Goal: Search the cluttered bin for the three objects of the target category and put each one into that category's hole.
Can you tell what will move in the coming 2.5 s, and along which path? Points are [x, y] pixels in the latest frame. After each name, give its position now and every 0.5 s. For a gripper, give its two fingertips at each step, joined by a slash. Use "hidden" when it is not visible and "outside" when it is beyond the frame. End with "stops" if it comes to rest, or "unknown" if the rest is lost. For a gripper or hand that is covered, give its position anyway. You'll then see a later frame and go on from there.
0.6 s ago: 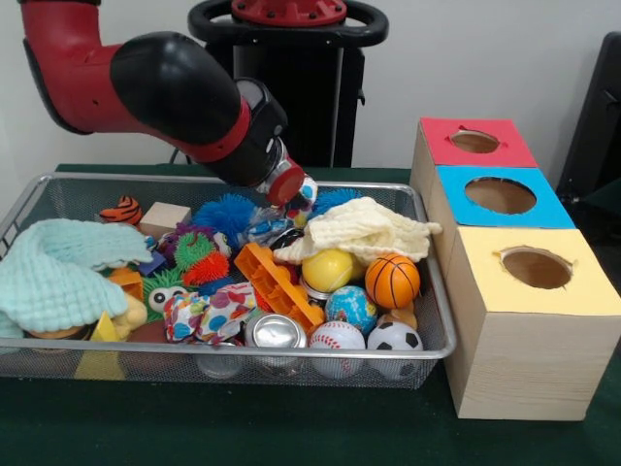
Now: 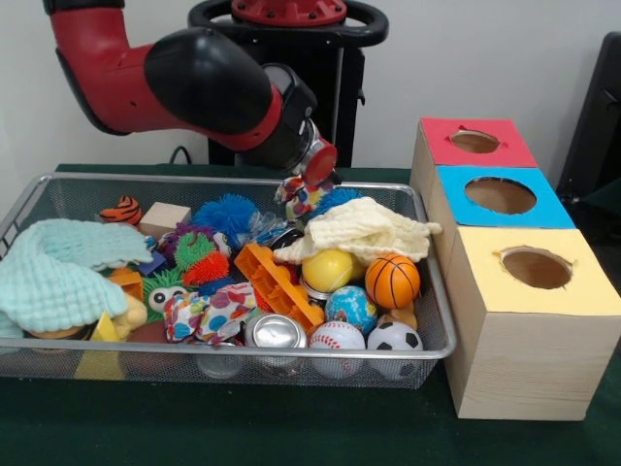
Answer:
gripper: [333, 175]/[333, 175] [345, 162]/[342, 161] [356, 164]/[333, 152] [351, 172]/[326, 162] [339, 207]/[311, 197] [328, 213]/[299, 202]

